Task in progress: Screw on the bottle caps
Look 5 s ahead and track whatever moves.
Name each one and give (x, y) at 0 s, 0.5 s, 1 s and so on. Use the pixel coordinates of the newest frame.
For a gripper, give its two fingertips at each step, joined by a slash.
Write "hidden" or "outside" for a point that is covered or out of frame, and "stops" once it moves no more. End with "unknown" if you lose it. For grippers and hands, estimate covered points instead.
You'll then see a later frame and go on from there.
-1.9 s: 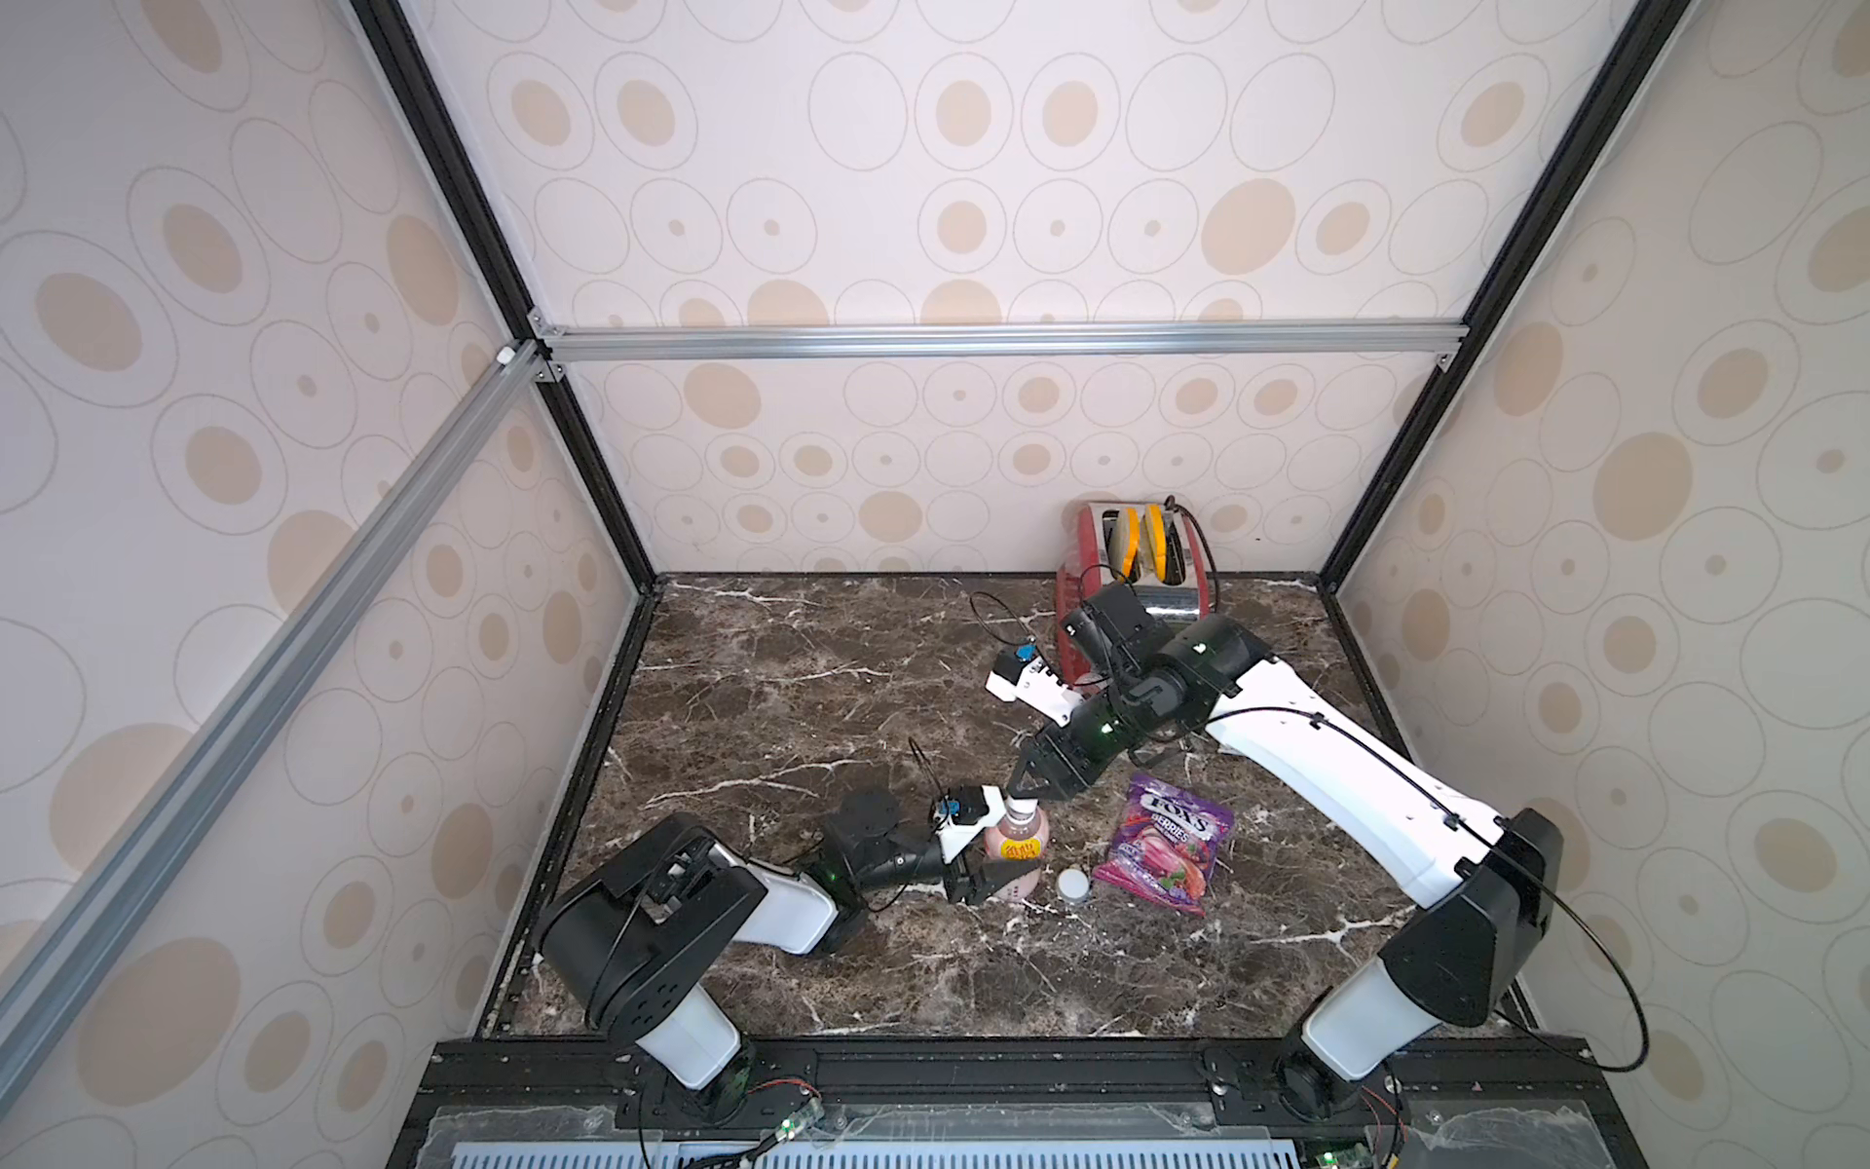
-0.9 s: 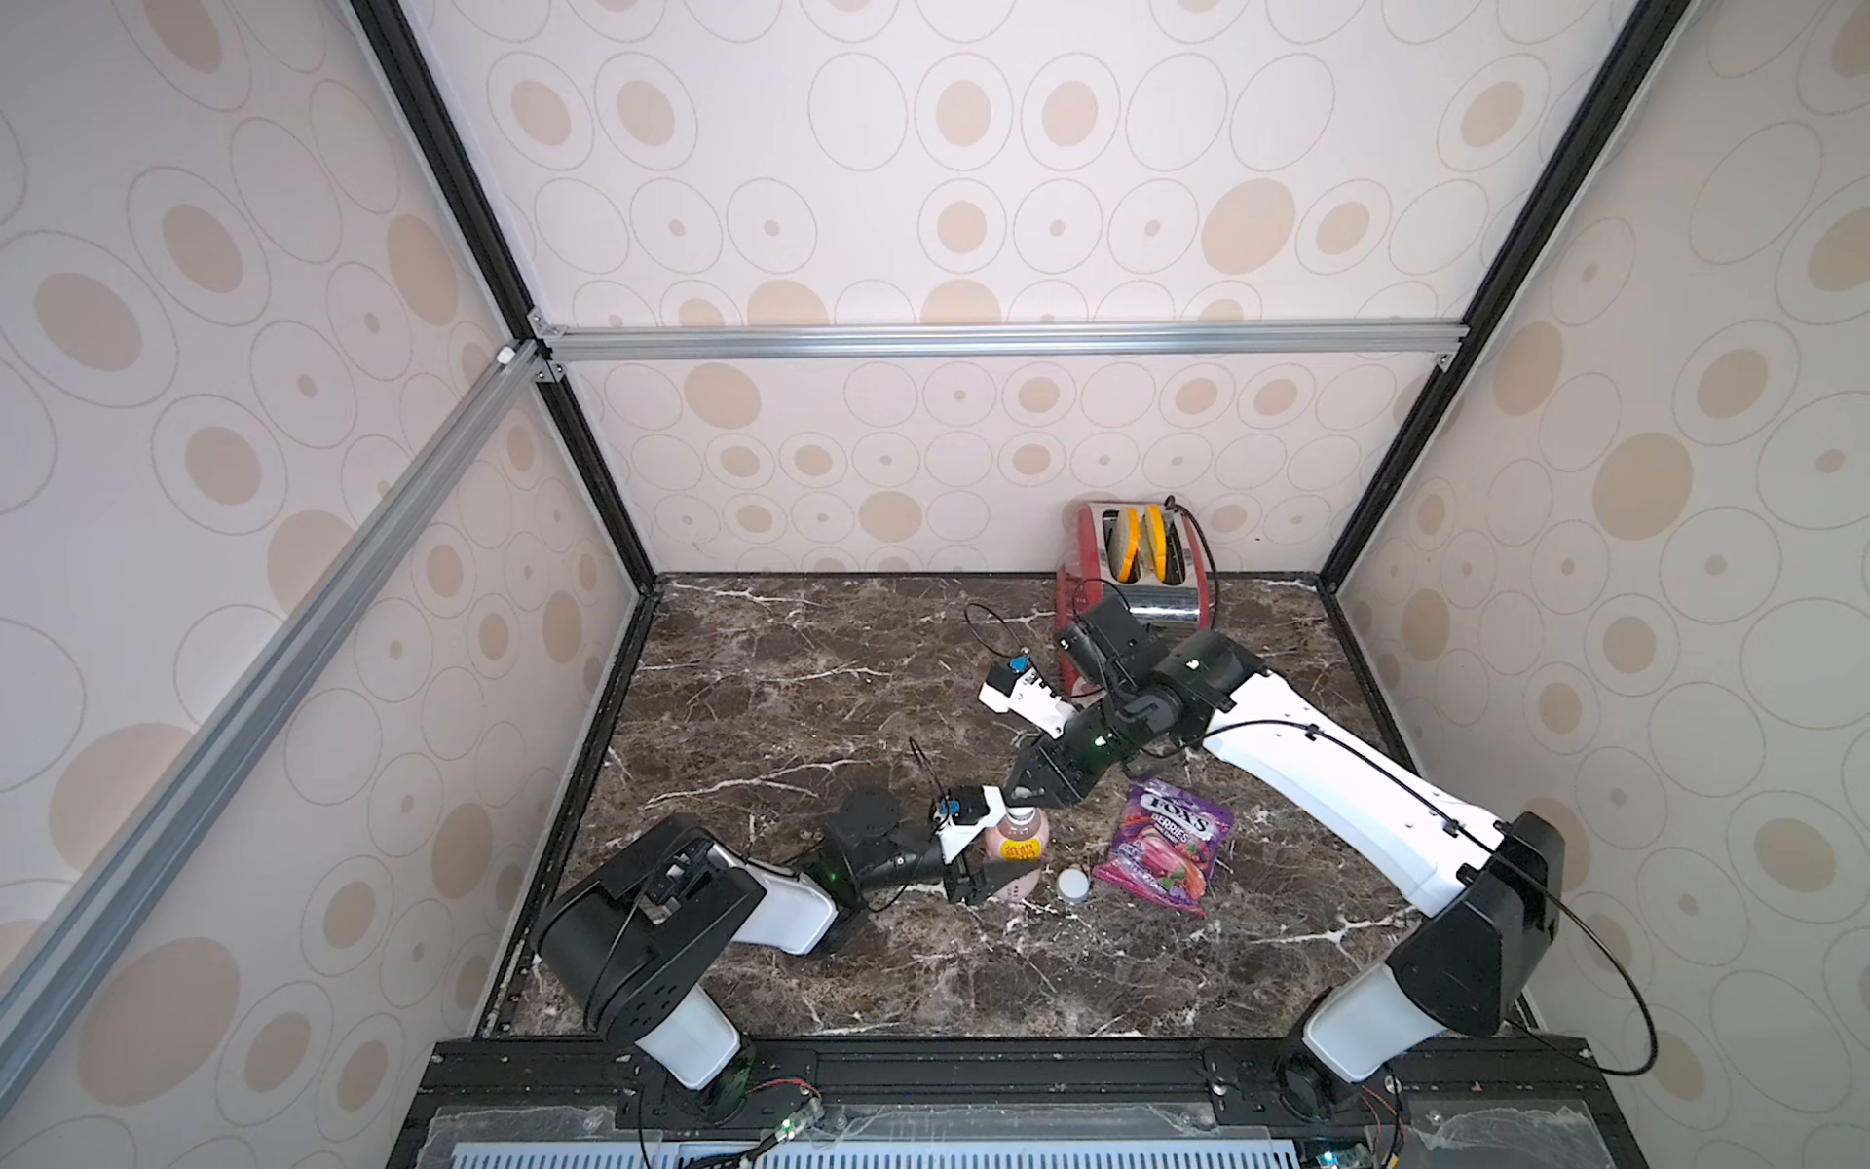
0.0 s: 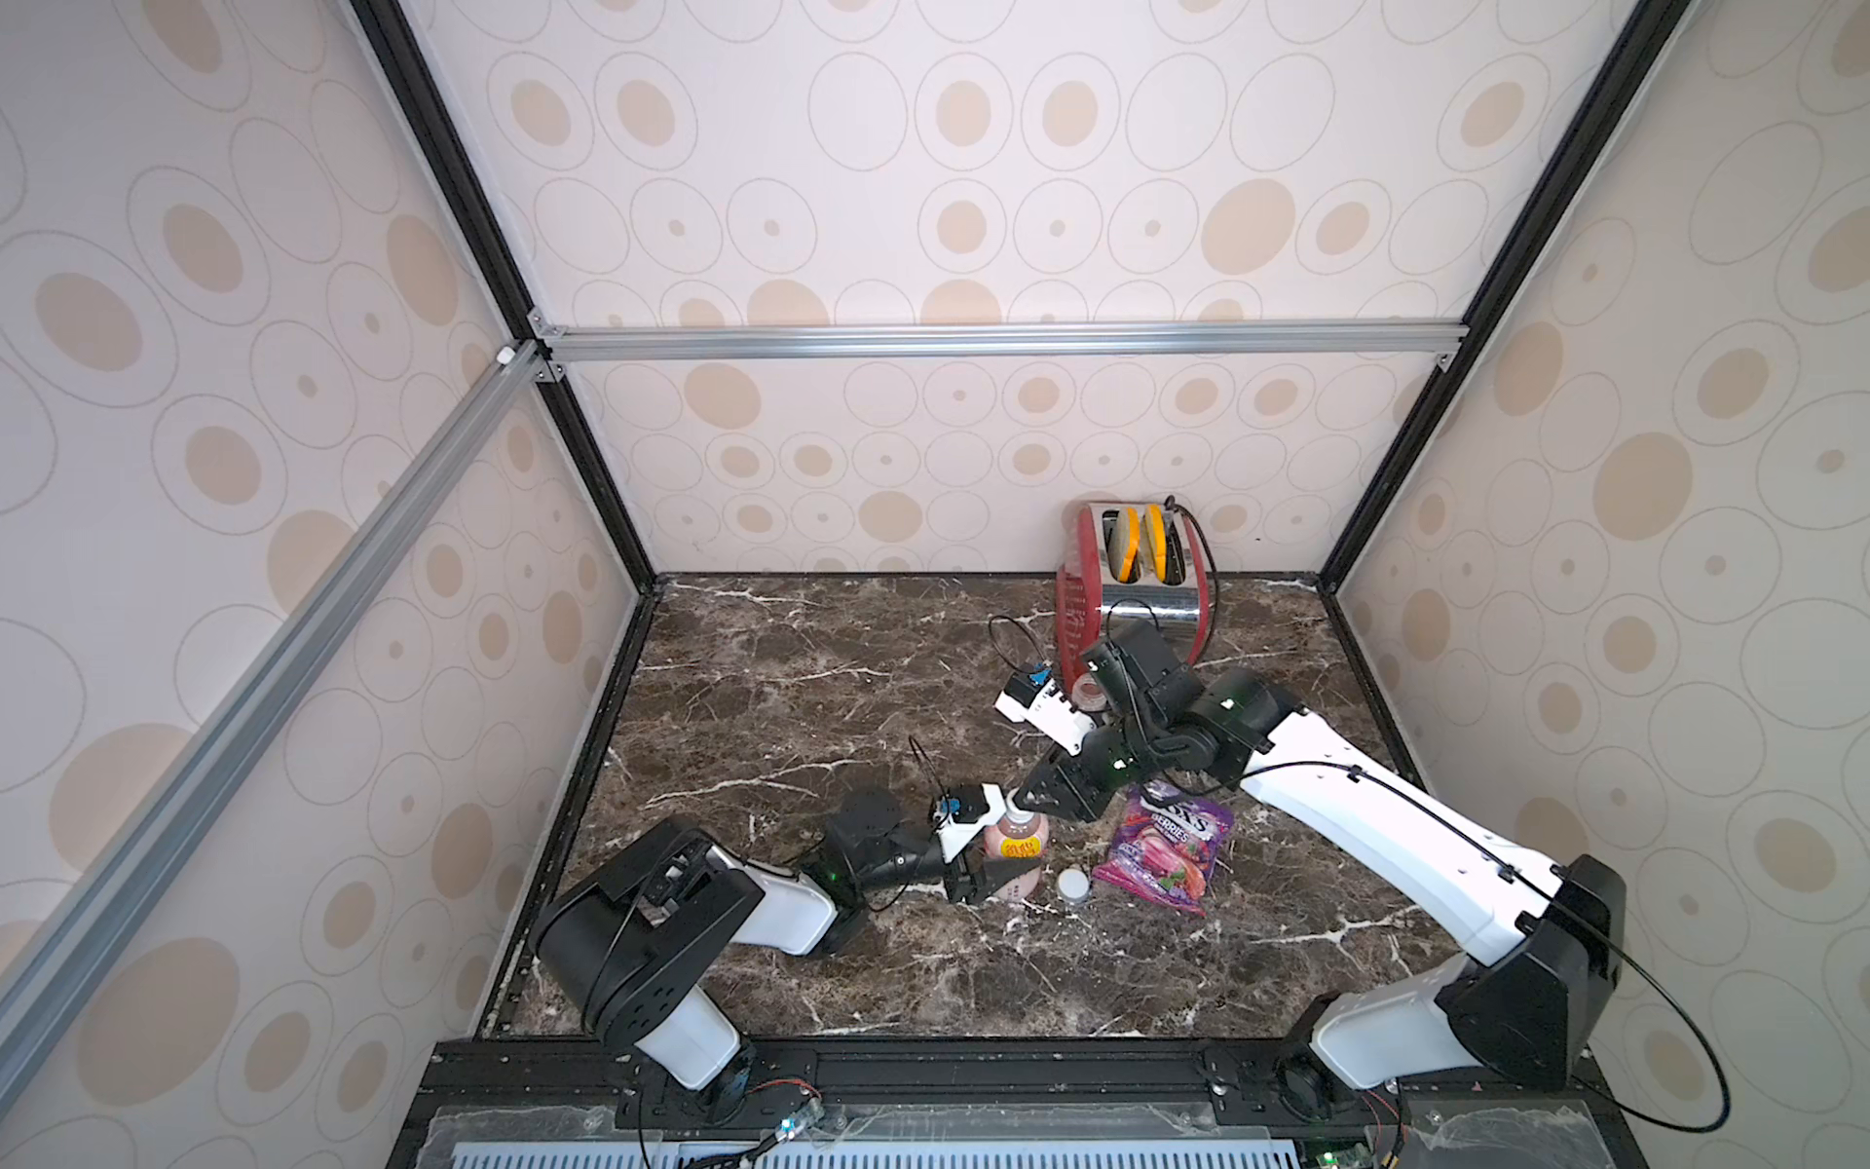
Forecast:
robot's right gripper: (1017, 803)/(1028, 788) (1025, 809)/(1037, 795) (1008, 778)/(1019, 765) (1008, 795)/(1017, 785) (1020, 802)/(1029, 793) (1031, 842)/(1044, 825) (1043, 823)/(1044, 766) (1038, 821)/(1027, 781) (1028, 828)/(1017, 789) (1052, 848)/(1043, 806) (1042, 821)/(1033, 775)

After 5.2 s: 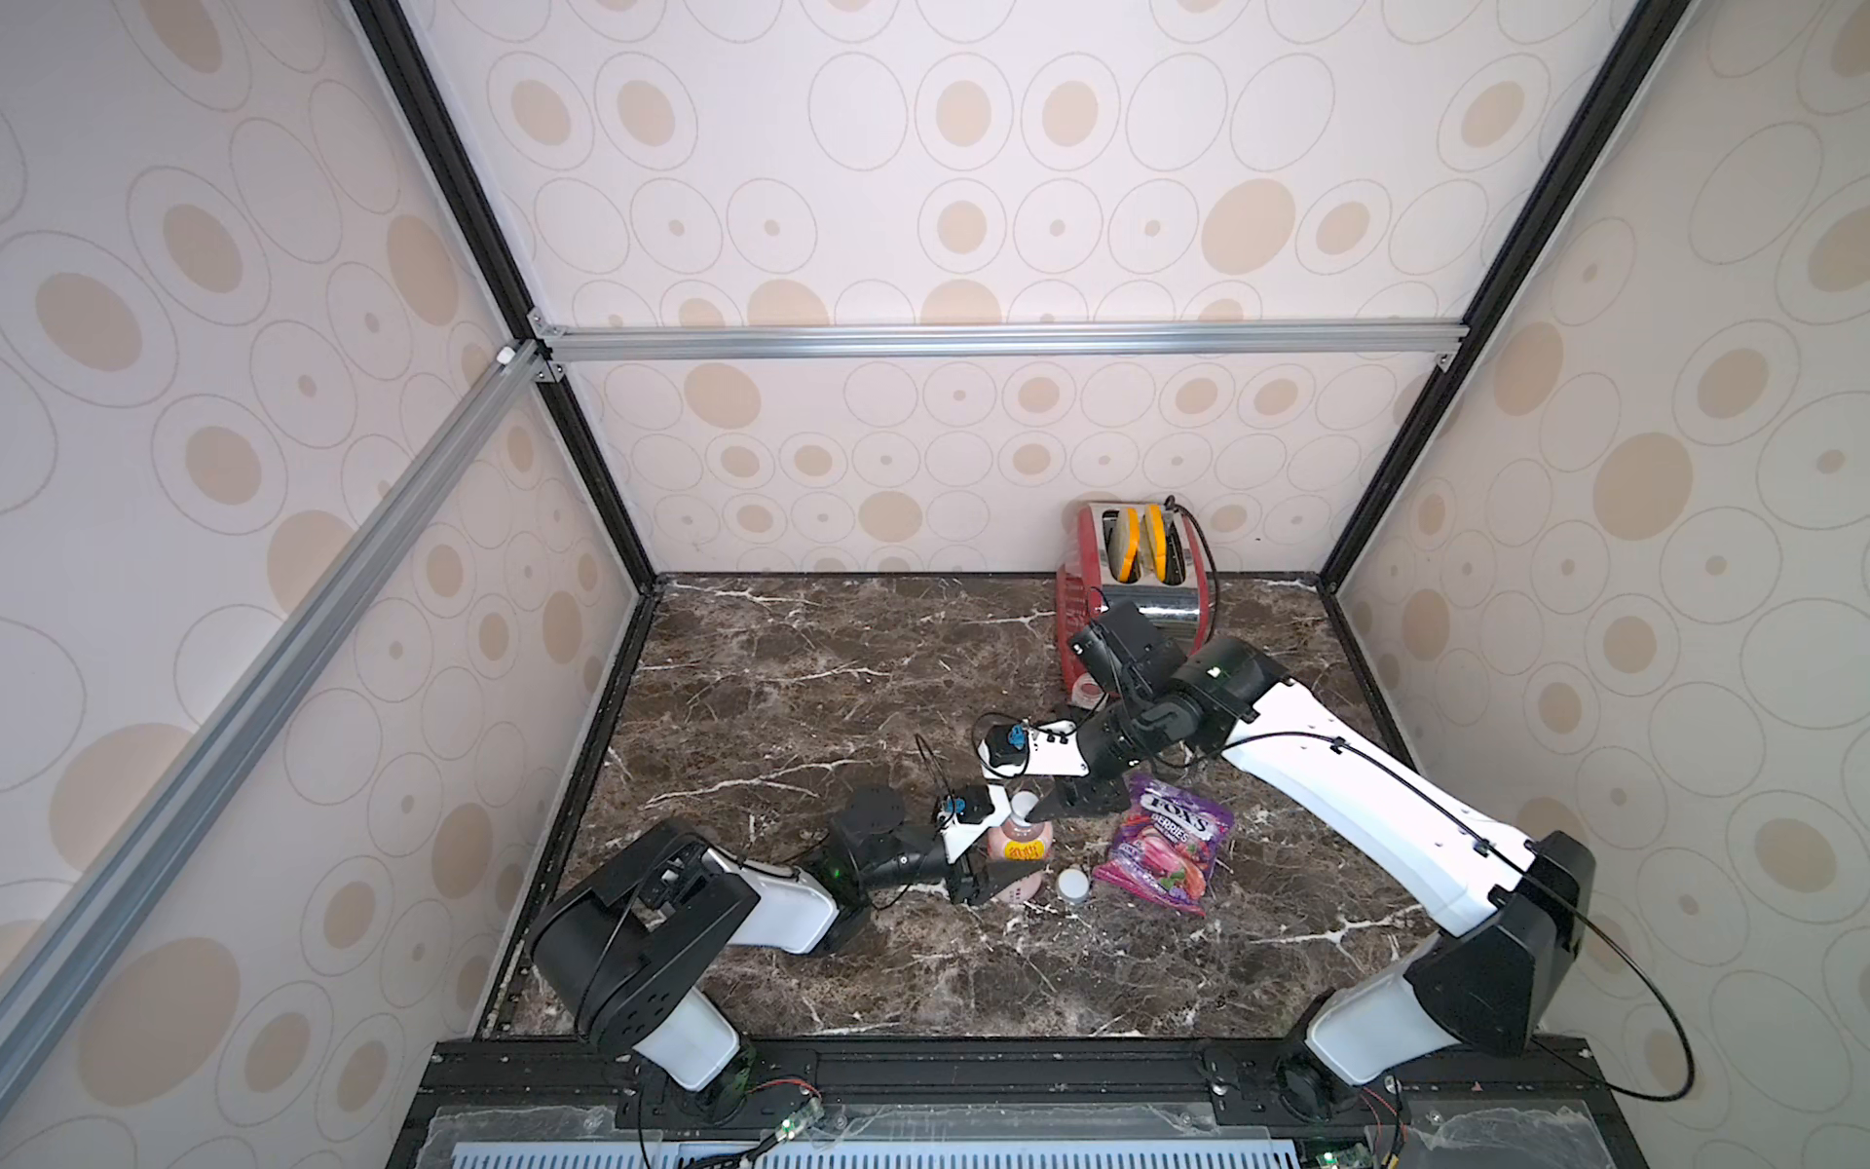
pink bottle with yellow label: (1020, 850) (1016, 848) (1012, 845) (1020, 821) (1010, 809) (995, 800) (979, 796) (986, 808) (994, 816) (995, 815) (973, 769)
white bottle cap: (1023, 804) (1023, 805) (1023, 806) (1037, 781) (1043, 771) (1046, 769) (1041, 776) (1050, 793) (1058, 804) (1059, 805) (1034, 746)
robot's left gripper: (1023, 810)/(1040, 863) (1023, 810)/(1040, 863) (1012, 806)/(1034, 856) (994, 777)/(1038, 856) (1001, 772)/(1035, 852) (995, 780)/(1015, 823) (956, 767)/(974, 802) (966, 775)/(979, 815) (983, 793)/(992, 834) (985, 796)/(993, 838) (954, 739)/(968, 773)
robot's right gripper: (1030, 820)/(1020, 776) (1026, 825)/(1017, 790) (1016, 815)/(1018, 789) (1032, 788)/(1048, 768) (1039, 776)/(1050, 756) (1046, 769)/(1058, 751) (1034, 755)/(1059, 768) (1089, 806)/(1087, 740) (1072, 826)/(1053, 776) (1065, 820)/(1053, 792) (1031, 744)/(1042, 739)

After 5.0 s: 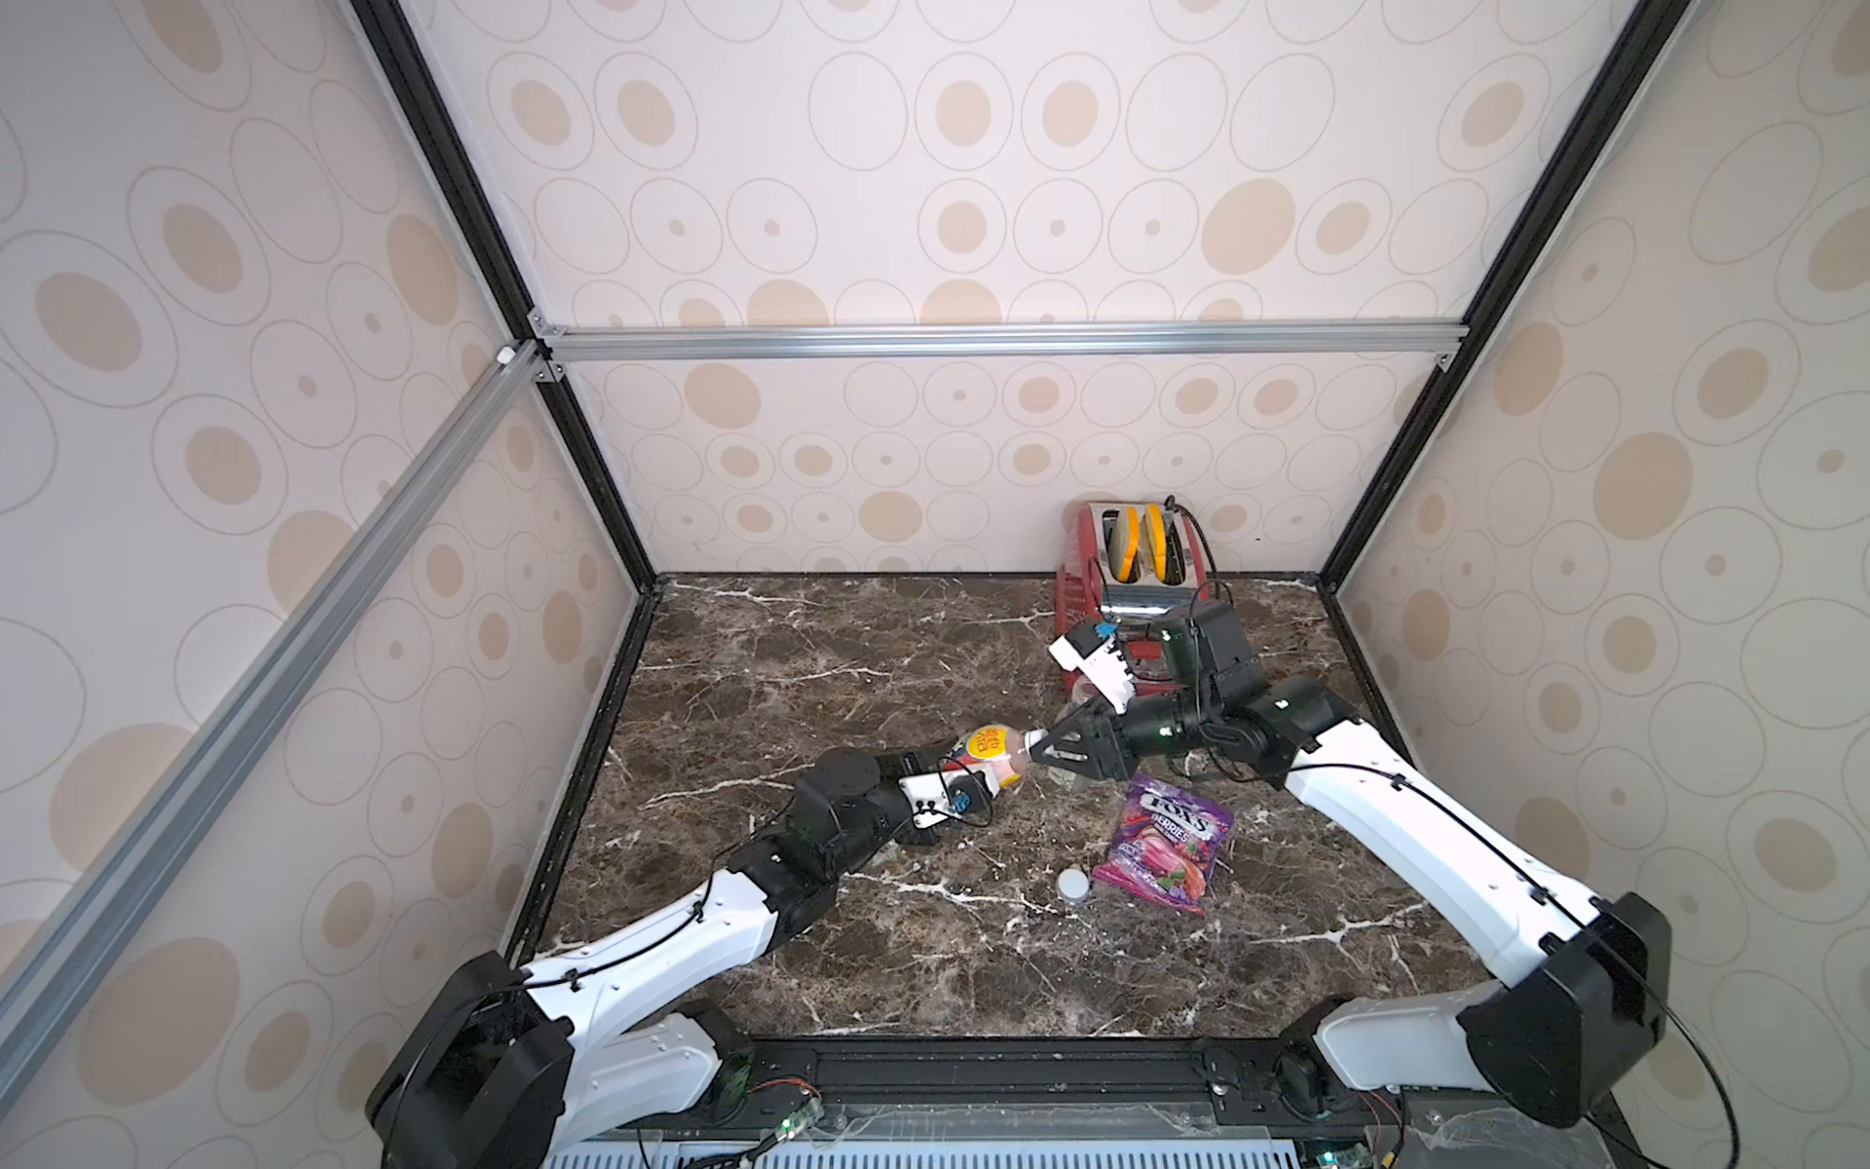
pink bottle with yellow label: (973, 769) (971, 771) (975, 780) (981, 795) (980, 795) (986, 796) (975, 786) (987, 806) (991, 818) (990, 822) (985, 807)
white bottle cap: (1034, 745) (1032, 751) (1037, 766) (1046, 786) (1045, 789) (1055, 801) (1042, 785) (1053, 801) (1056, 816) (1058, 824) hidden
clear bottle with green label: (1081, 731) (1081, 731) (1081, 731) (1081, 731) (1081, 731) (1087, 729) (1130, 725) (1158, 740) stops
robot's left gripper: (958, 742)/(971, 777) (942, 737)/(956, 771) (966, 760)/(974, 798) (972, 777)/(978, 815) (966, 771)/(973, 809) (969, 769)/(975, 803) (955, 763)/(963, 798) (977, 785)/(980, 822) stops
robot's right gripper: (1034, 749)/(1044, 740) (1039, 705)/(1065, 698) (1076, 801)/(1065, 751) (1062, 800)/(1044, 768) (1045, 788)/(1042, 761) (1034, 771)/(1037, 773) (1080, 770)/(1097, 754) (1082, 834)/(1073, 776) (1070, 827)/(1055, 786) (1060, 827)/(1051, 803) (1039, 807)/(1040, 781)

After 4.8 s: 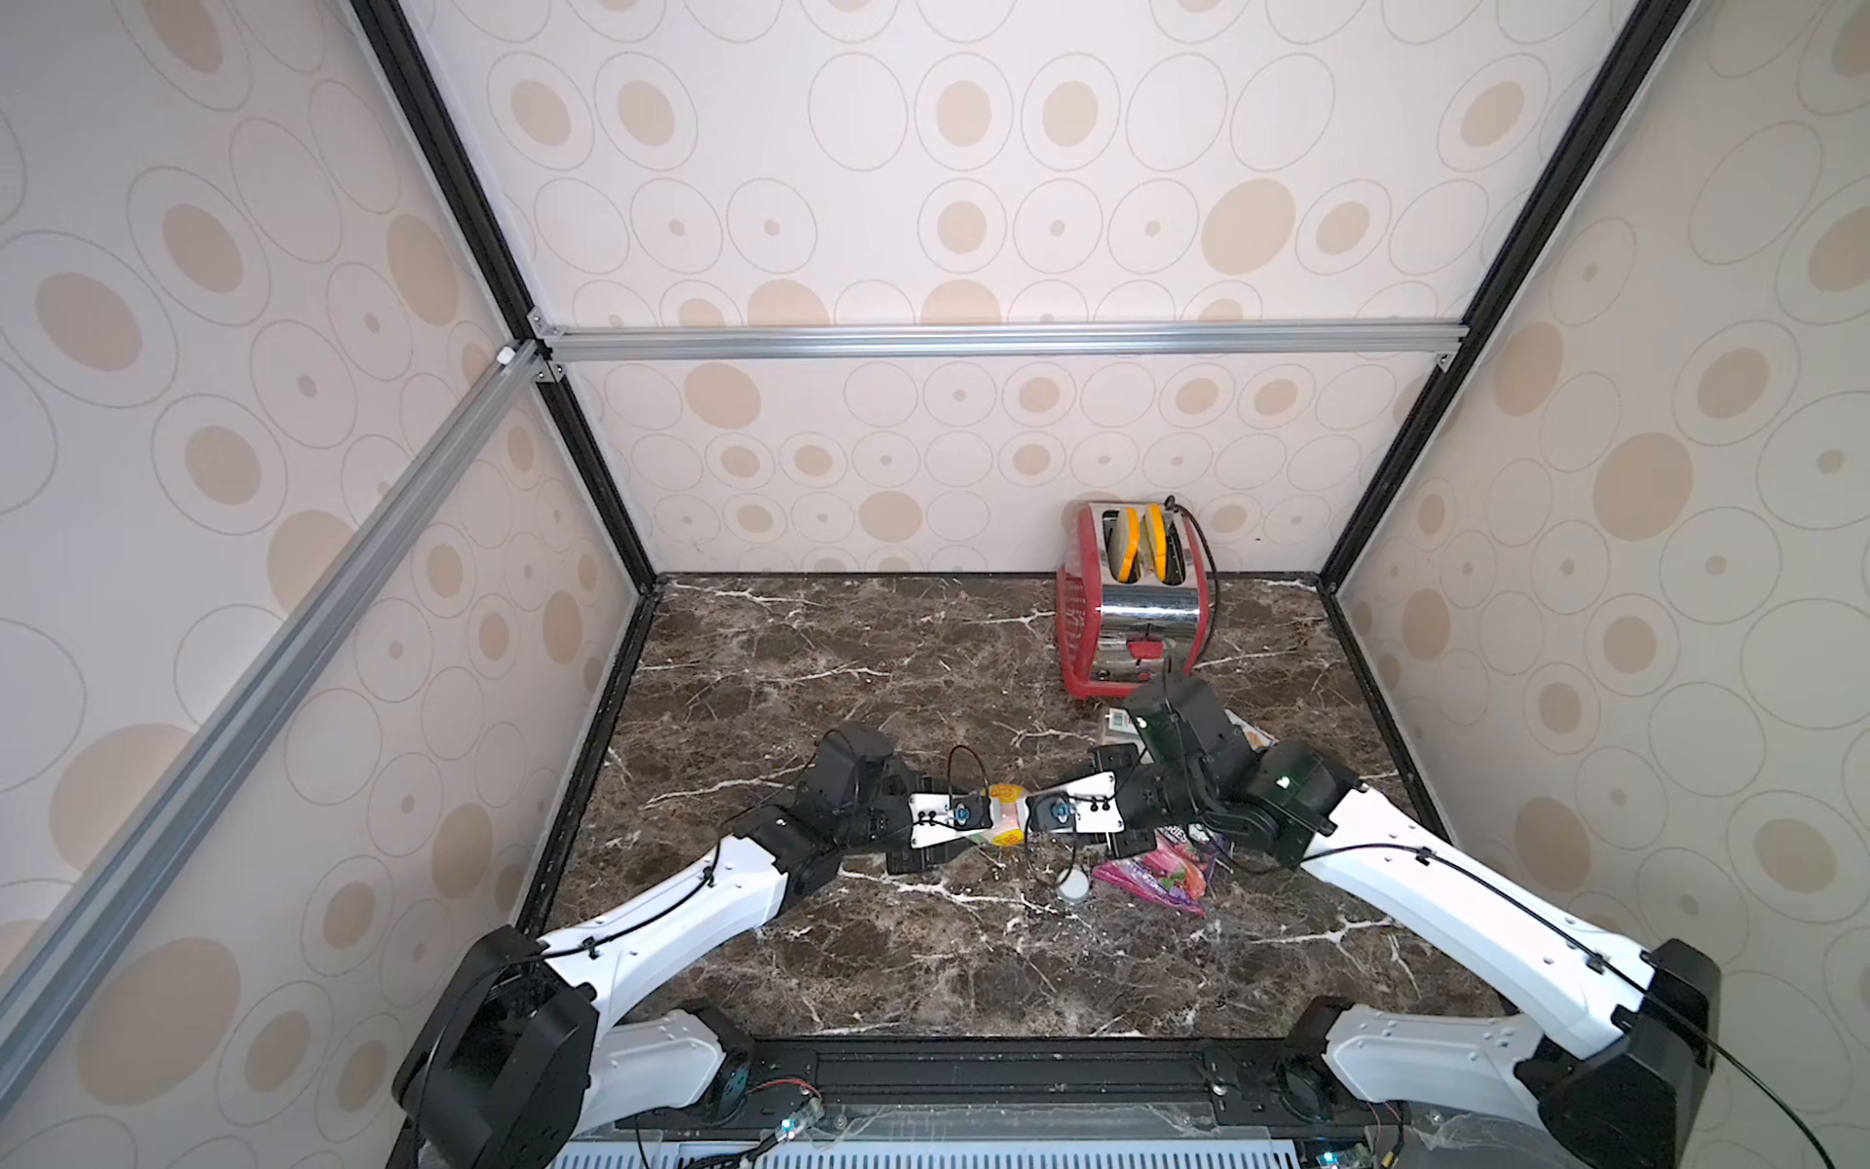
pink bottle with yellow label: (985, 818) (985, 785) (989, 761) (998, 750) (1002, 734) (1005, 727) stops
white bottle cap: hidden (1043, 742) (1034, 723) (1024, 702) (1004, 684) (1006, 679) (1014, 676) stops
robot's left gripper: (976, 802)/(979, 840) (973, 768)/(982, 804) (984, 744)/(1001, 778) (955, 736)/(1001, 803) (874, 728)/(943, 766) (871, 732)/(940, 769) (874, 734)/(942, 772) (885, 734)/(951, 775) (903, 737)/(966, 784) stops
robot's right gripper: (1049, 819)/(1045, 793) (1038, 769)/(1051, 735) (1010, 726)/(1032, 698) (999, 712)/(1009, 697) (974, 689)/(986, 674) (989, 676)/(1004, 661) (984, 682)/(1012, 657) (1063, 661)/(1109, 637) (1209, 777)/(1249, 817) (1220, 742)/(1241, 793) (1222, 720)/(1232, 770)

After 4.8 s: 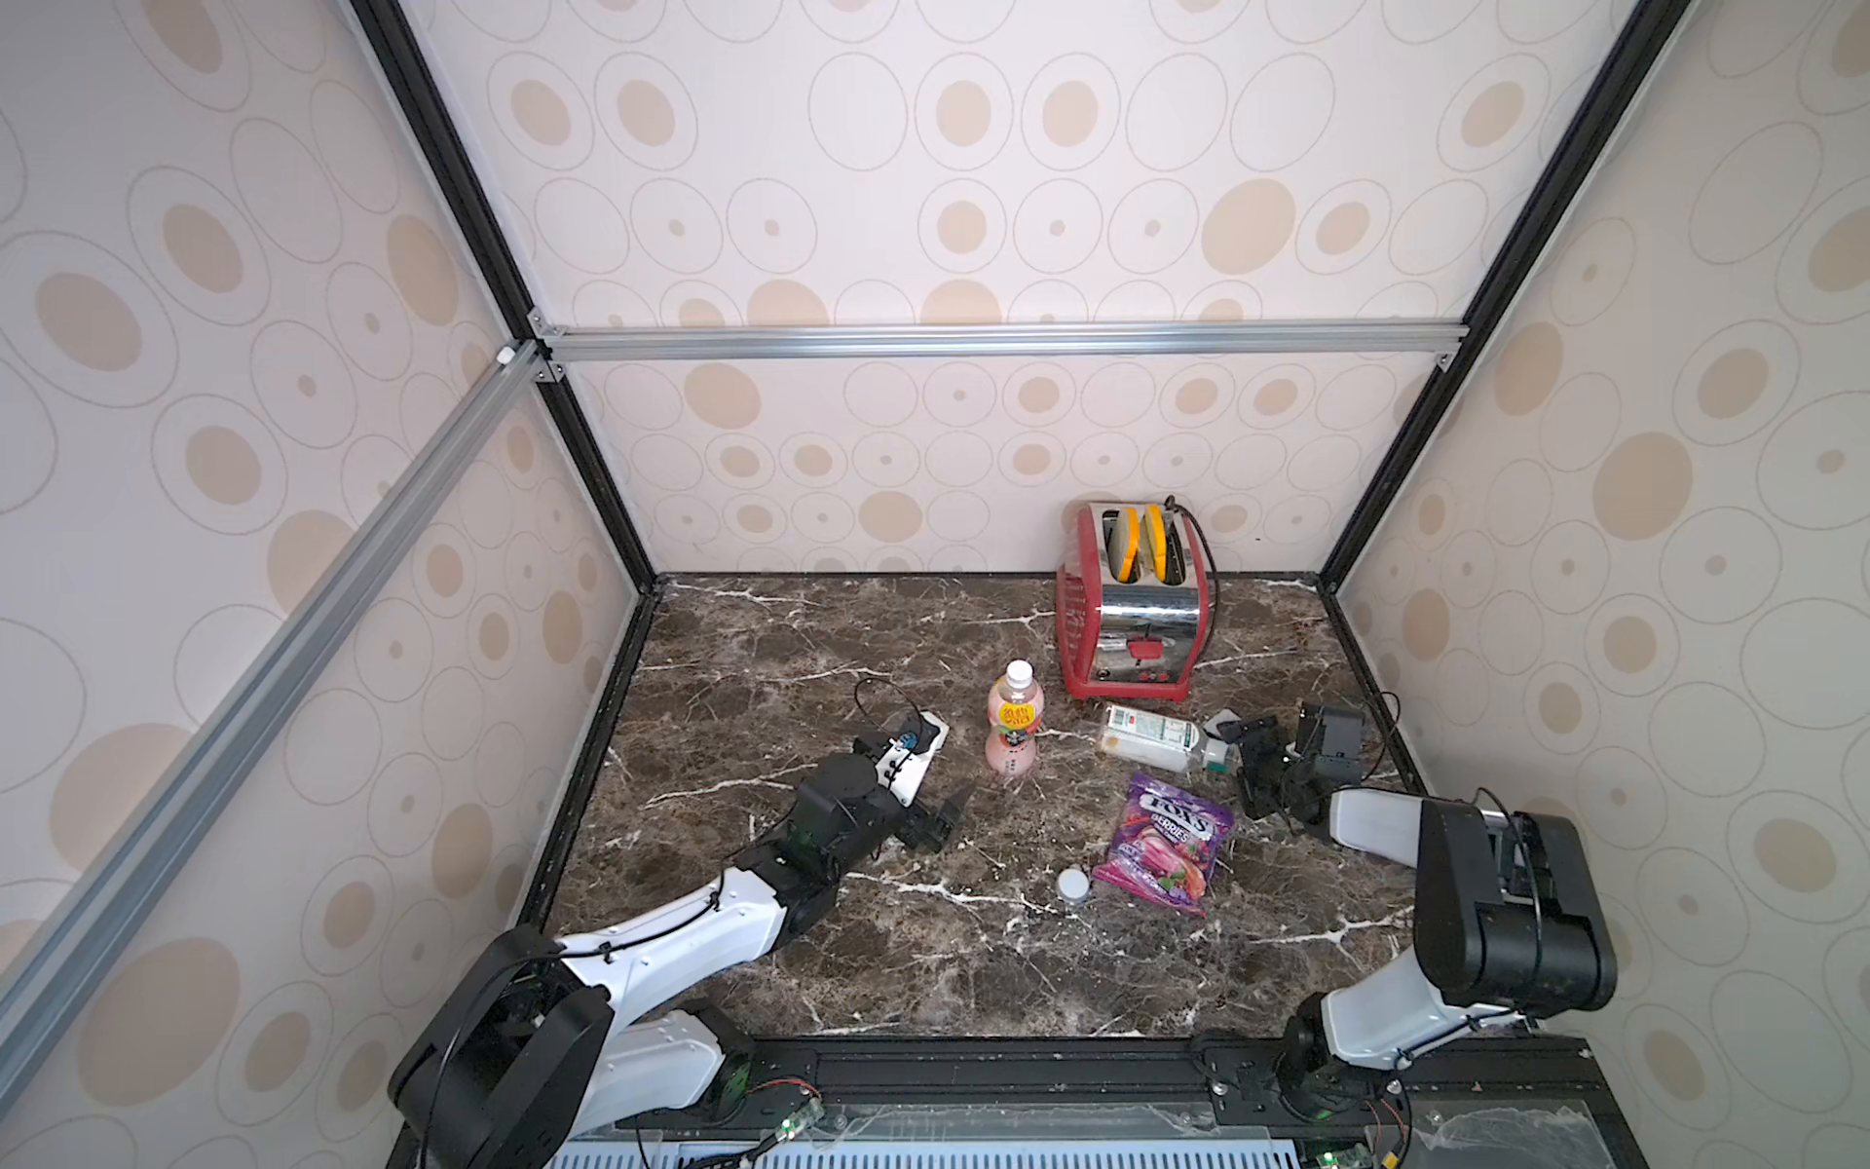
clear bottle with green label: (1163, 742) (1157, 747) (1151, 752) (1145, 757) (1079, 811) (1040, 818) (1025, 814) (1004, 814) (952, 810) stops
robot's left gripper: (912, 737)/(972, 785) (912, 738)/(973, 786) (916, 738)/(975, 787) (978, 767)/(1023, 837) (1024, 782)/(1055, 857) (1035, 776)/(1061, 838) (1030, 787)/(1050, 832) (1004, 790)/(1025, 831) (949, 783)/(976, 820) stops
robot's right gripper: (1221, 727)/(1236, 780) (1224, 729)/(1230, 766) (1243, 721)/(1254, 748) (1168, 680)/(1193, 679) (1068, 768)/(1084, 740) (1028, 779)/(1044, 746) (1031, 774)/(1048, 742) (1040, 784)/(1070, 740) (1072, 872)/(1114, 850) (1058, 906)/(1104, 894) (1056, 887)/(1104, 874)

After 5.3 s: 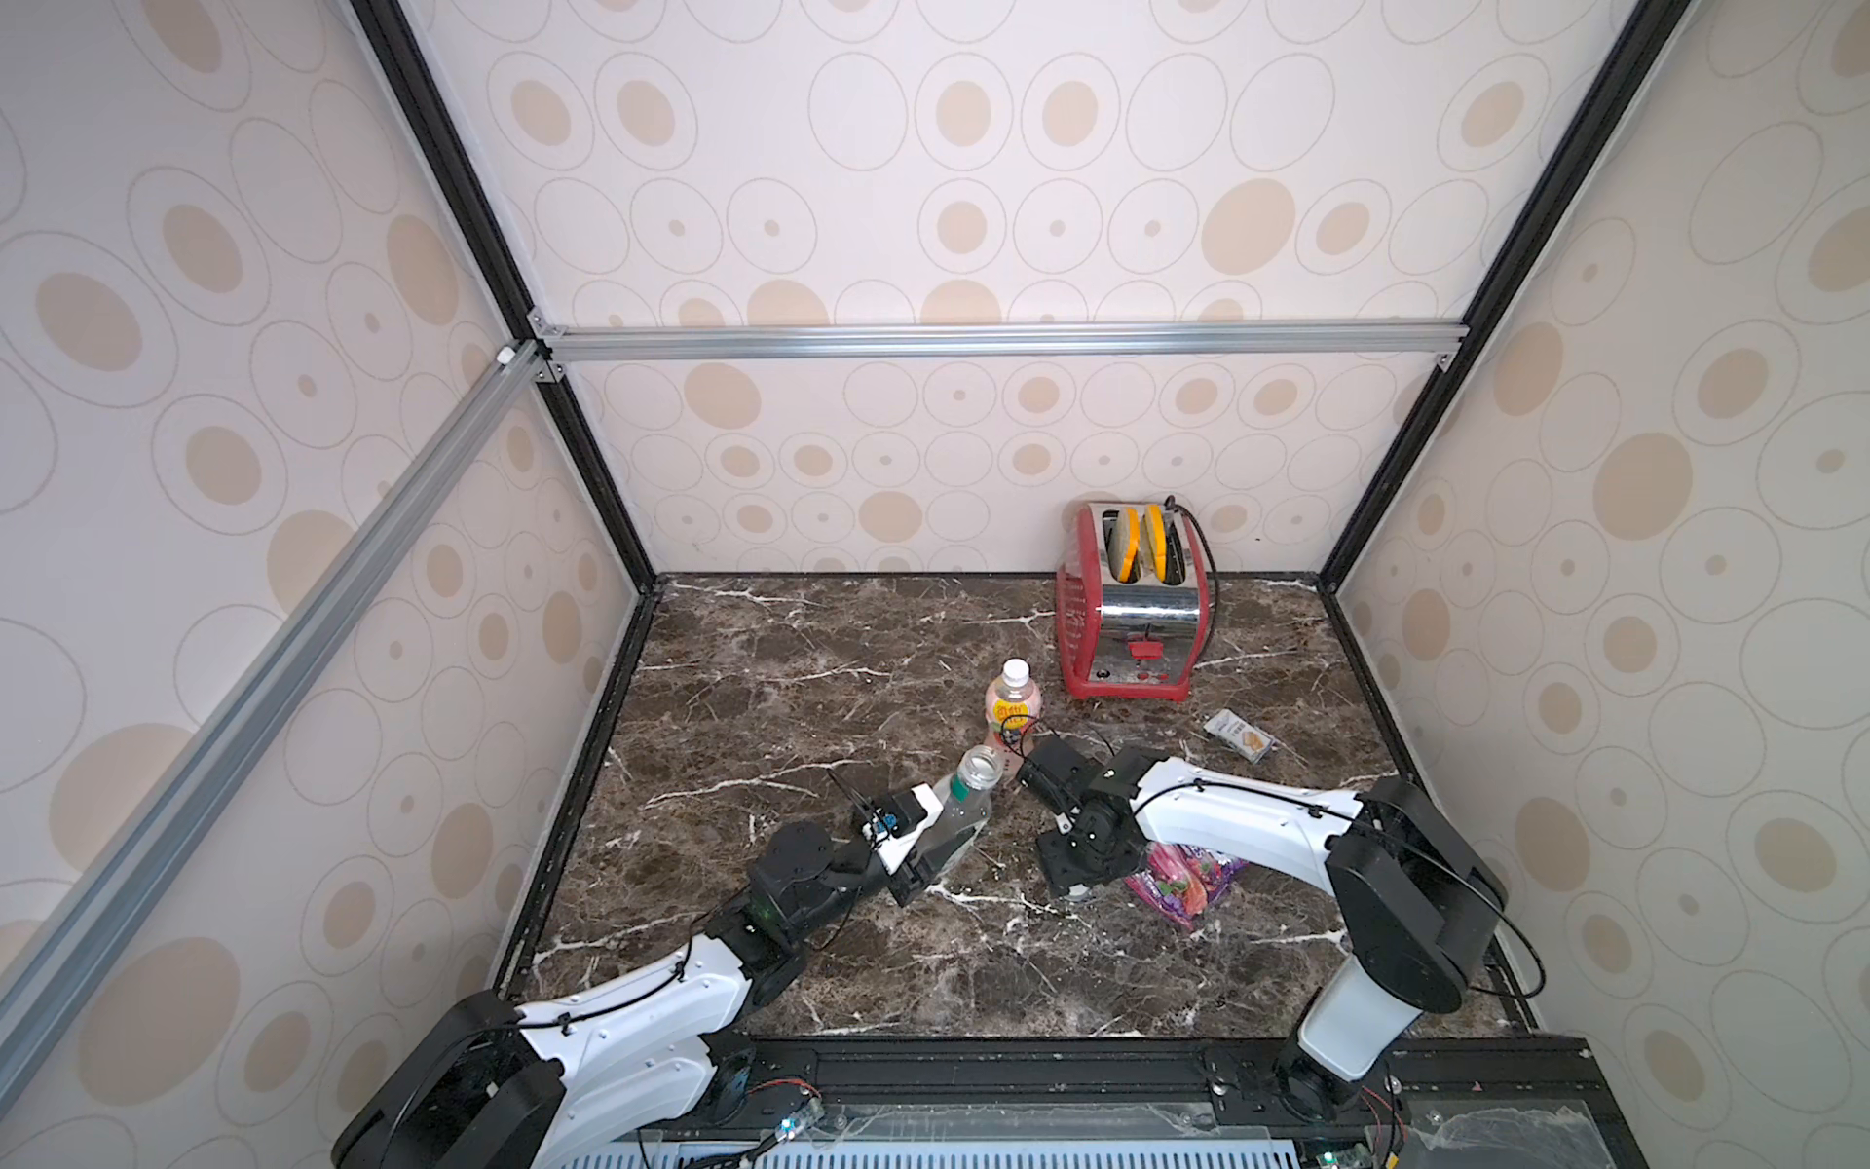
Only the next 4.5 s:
white bottle cap: (1072, 886) hidden hidden hidden hidden hidden (1085, 798) (1061, 804) stops
clear bottle with green label: (950, 815) (950, 818) (952, 818) (955, 821) (959, 827) (978, 842) (997, 855) stops
robot's left gripper: (944, 790)/(970, 828) (944, 791)/(971, 829) (946, 793)/(971, 831) (946, 793)/(971, 831) (948, 796)/(973, 834) (978, 823)/(995, 866) (994, 832)/(1008, 878) stops
robot's right gripper: (1053, 882)/(1100, 867) (1064, 883)/(1108, 871) (1081, 886)/(1123, 877) (1085, 884)/(1123, 876) (1092, 884)/(1122, 878) (1094, 827)/(1122, 816) (1071, 803)/(1095, 789) (1054, 812)/(1077, 797) stops

